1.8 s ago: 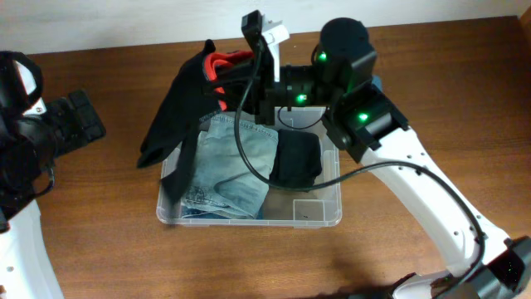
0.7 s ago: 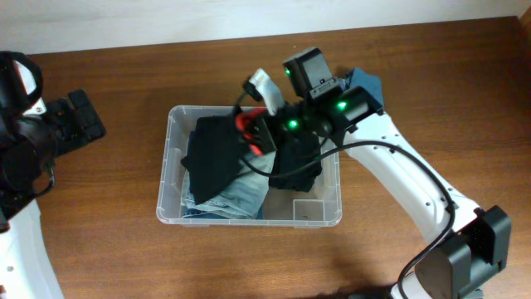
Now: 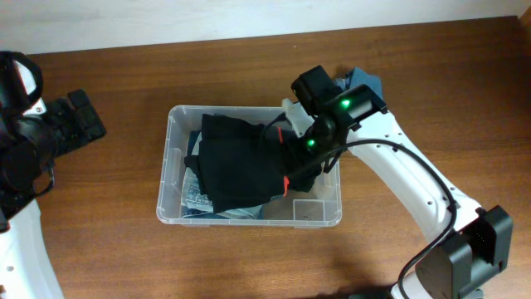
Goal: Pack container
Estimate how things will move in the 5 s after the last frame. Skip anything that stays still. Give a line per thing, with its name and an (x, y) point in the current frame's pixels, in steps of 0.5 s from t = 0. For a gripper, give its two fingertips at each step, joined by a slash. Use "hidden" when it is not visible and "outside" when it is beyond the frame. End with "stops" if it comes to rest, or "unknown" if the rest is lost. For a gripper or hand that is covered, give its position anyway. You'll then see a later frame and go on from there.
teal blue garment: (358, 100) (358, 100) (357, 100) (355, 101) (337, 95) (307, 84) (268, 96) (229, 108) (195, 113) (192, 108) (207, 135)
robot's right gripper: (281, 167)/(318, 153) (354, 84)/(387, 97) (363, 96)/(386, 114) (362, 106)/(363, 107) (370, 90)/(370, 90) (310, 78)/(310, 78) (207, 109)/(207, 109) (181, 85)/(181, 85) (186, 98)/(186, 98) (191, 119)/(191, 119) (237, 168)/(237, 168)

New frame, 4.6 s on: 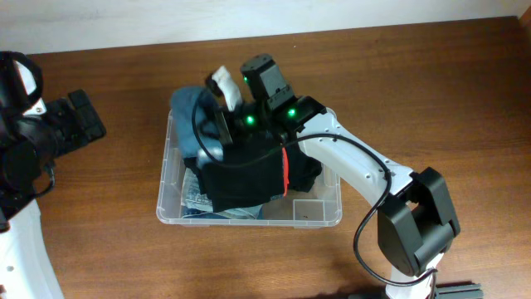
teal blue garment: (197, 125) (210, 137) (222, 150) (227, 152) (224, 154) (225, 153) (231, 153) (234, 151) stops
robot's right gripper: (197, 135)/(197, 135) (247, 162)/(248, 162) (262, 172)/(285, 159) (263, 132)/(264, 132) (210, 156)/(228, 137) (233, 165)/(236, 163) (235, 158)/(264, 136) (215, 149)/(235, 136) (217, 160)/(246, 142) (217, 153)/(251, 129) (211, 167)/(243, 146)

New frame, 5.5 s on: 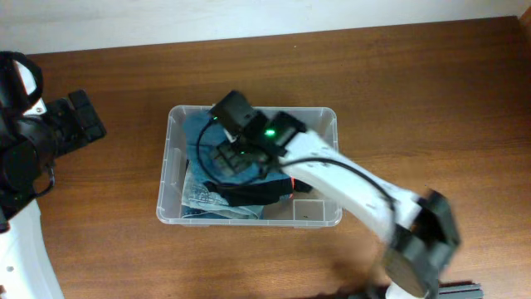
robot's left gripper: (26, 141)/(87, 116) (26, 141)/(87, 116) (26, 141)/(87, 117) (26, 141)/(87, 117) (26, 141)/(87, 117) (26, 141)/(87, 117) (26, 142)/(87, 117) (26, 142)/(87, 117) (26, 142)/(87, 117) (26, 142)/(87, 117) (15, 119)/(79, 96)
robot's right gripper: (222, 156)/(257, 133) (298, 126)/(353, 103) (428, 161)/(498, 154) (476, 178)/outside (404, 171)/(449, 183) (375, 185)/(416, 187) (370, 186)/(409, 189) stops

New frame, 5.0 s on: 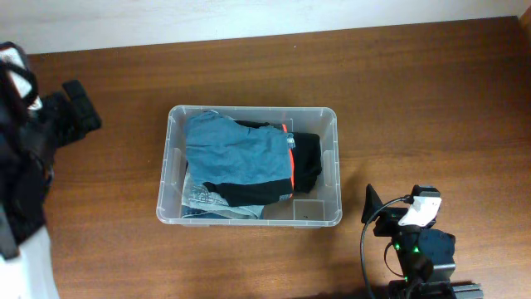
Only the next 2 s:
robot's left gripper: (15, 119)/(79, 96) (107, 195)/(156, 190) (122, 215)/(168, 211) (130, 211)/(174, 209) (130, 211)/(174, 209)

